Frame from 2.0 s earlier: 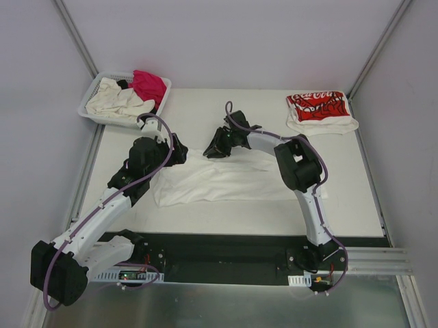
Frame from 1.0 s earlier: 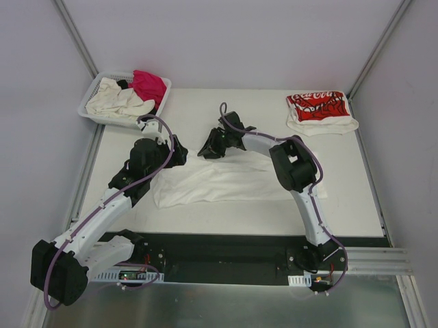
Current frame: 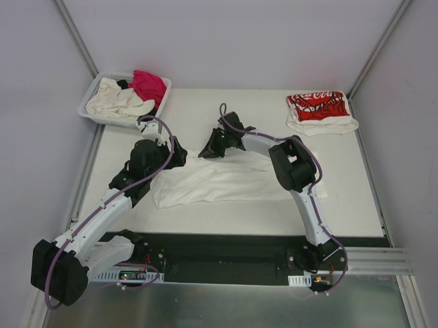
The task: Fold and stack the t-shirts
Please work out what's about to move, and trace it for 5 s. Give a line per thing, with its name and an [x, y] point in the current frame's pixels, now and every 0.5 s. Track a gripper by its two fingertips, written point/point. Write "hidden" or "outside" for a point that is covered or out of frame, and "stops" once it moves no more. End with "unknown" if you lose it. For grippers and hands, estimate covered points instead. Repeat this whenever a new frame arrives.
robot's left gripper: [169, 152]/[186, 151] [169, 154]/[186, 152] [169, 154]/[186, 153] [169, 155]/[186, 153] [170, 156]/[187, 154] [171, 156]/[188, 154] [171, 158]/[188, 156] [174, 165]/[190, 162] [178, 169]/[193, 165] [177, 166]/[192, 161] [176, 155]/[189, 149]
robot's right gripper: [200, 157]/[200, 157] [201, 157]/[201, 157] [205, 165]/[205, 165] [208, 169]/[208, 169] [208, 178]/[208, 178] [212, 186]/[212, 186] [219, 193]/[222, 194] [229, 192]/[232, 193] [222, 180]/[225, 181] [221, 178]/[223, 178] [231, 164]/[234, 165]

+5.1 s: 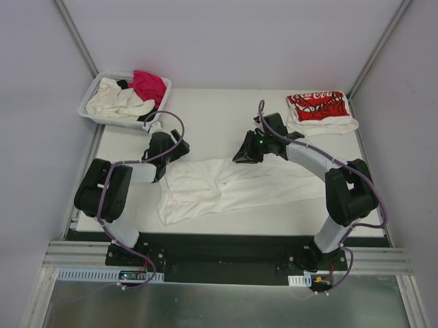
plain white t-shirt: [240, 184] [240, 184] [240, 184] [240, 184] [239, 177] [239, 169] [238, 166] stops
robot's left gripper: [175, 150]/[188, 144] [174, 136]/[186, 130] [189, 159]/[199, 158] [205, 165]/[211, 166] [211, 173]/[217, 176] [211, 160]/[218, 161] [205, 139]/[214, 137] [200, 127]/[210, 127] [201, 131]/[211, 132] [203, 129]/[212, 133] [190, 116]/[202, 122]
robot's right gripper: [234, 160]/[236, 161] [239, 157]/[241, 158] [237, 153]/[240, 155] [242, 153]/[244, 154] [244, 152]/[246, 154] [254, 143]/[256, 145] [250, 148]/[252, 150] [220, 174]/[223, 176] [210, 166]/[215, 168] stops

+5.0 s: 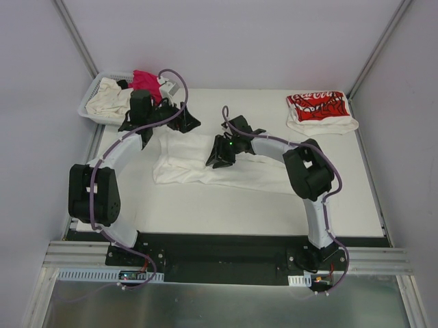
plain white t-shirt: [237, 164] [237, 164] [239, 165] [242, 166] [242, 166] [242, 166] [242, 166] [242, 166] [243, 164] [244, 158] [244, 153]
robot's left gripper: [190, 115]/[201, 122] [188, 115]/[200, 122] [188, 115]/[200, 122] [186, 116]/[199, 122] [188, 124]/[200, 129] [187, 149]/[199, 146] [182, 154]/[193, 147] [178, 155]/[189, 145] [178, 146]/[190, 136] [181, 130]/[192, 120] [189, 114]/[200, 105]
robot's right gripper: [208, 165]/[213, 167] [208, 166]/[209, 167] [212, 171]/[212, 171] [225, 170]/[226, 170] [233, 168]/[236, 169] [243, 151]/[243, 151] [255, 139]/[255, 139] [267, 123]/[268, 123] [278, 119]/[279, 120] [288, 114]/[289, 114] [285, 122]/[287, 123]

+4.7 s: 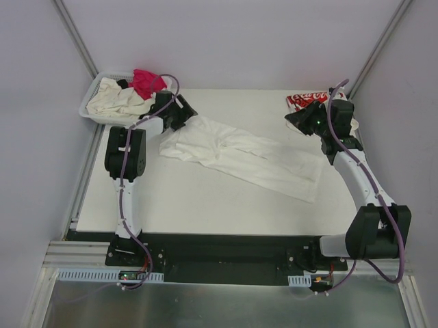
robot's left gripper: [184, 122]/[195, 112] [193, 107]/[204, 98] [196, 86]/[205, 80] [224, 159]/[236, 155] [247, 170]/[261, 164] [247, 180]/[262, 173] [255, 178]/[270, 170] [259, 177]/[263, 174] [260, 174]/[261, 174] [258, 176]/[259, 176] [248, 182]/[248, 182]
robot's right gripper: [287, 116]/[288, 117] [284, 124]/[286, 125] [283, 135]/[287, 137] [286, 130]/[289, 133] [294, 124]/[298, 127] [302, 125]/[305, 128] [306, 125]/[309, 128] [310, 125]/[313, 128] stops

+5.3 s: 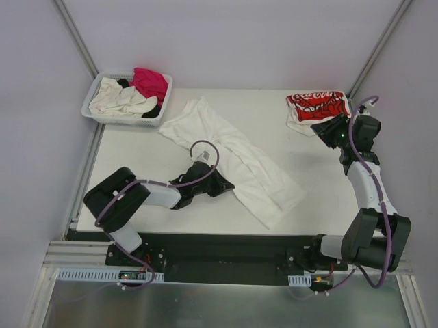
plain white t-shirt: [233, 159] [221, 171] [218, 173] [218, 174] [218, 174] [218, 174] [218, 174] [228, 169] [243, 162] stops
robot's left gripper: [234, 186]/[234, 186] [207, 199]/[207, 199] [192, 204]/[203, 195] [186, 188]/[199, 178] [180, 173]/[195, 164] [179, 173]/[195, 164] [179, 173]/[194, 164] [178, 173]/[193, 164] [176, 171]/[192, 162] [177, 167]/[193, 158] [189, 167]/[205, 159]
robot's right gripper: [313, 126]/[316, 129] [312, 122]/[315, 126] [290, 128]/[293, 132] [257, 128]/[261, 132] [233, 139]/[238, 142] [225, 138]/[229, 141] [224, 139]/[224, 139] [236, 134]/[236, 134] [268, 132]/[268, 132] [270, 133]/[272, 137] [282, 144]/[285, 148]

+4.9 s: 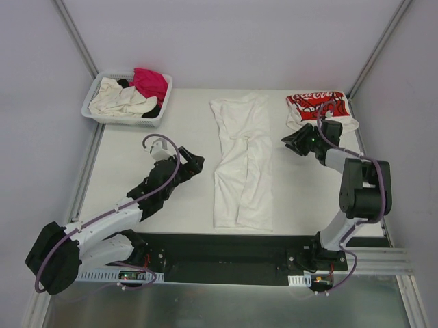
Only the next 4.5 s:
robot's left gripper: [187, 165]/[202, 158] [204, 186]/[218, 186] [203, 206]/[216, 210] [206, 214]/[220, 218] [210, 215]/[225, 219] [212, 215]/[226, 220] [215, 214]/[229, 218] [218, 214]/[230, 218] [213, 220]/[226, 223] [214, 221]/[227, 224]
robot's right gripper: [283, 140]/[286, 144] [277, 179]/[281, 182] [283, 196]/[288, 199] [278, 211]/[285, 213] [272, 216]/[278, 219] [269, 219]/[276, 222] [263, 218]/[270, 221] stops

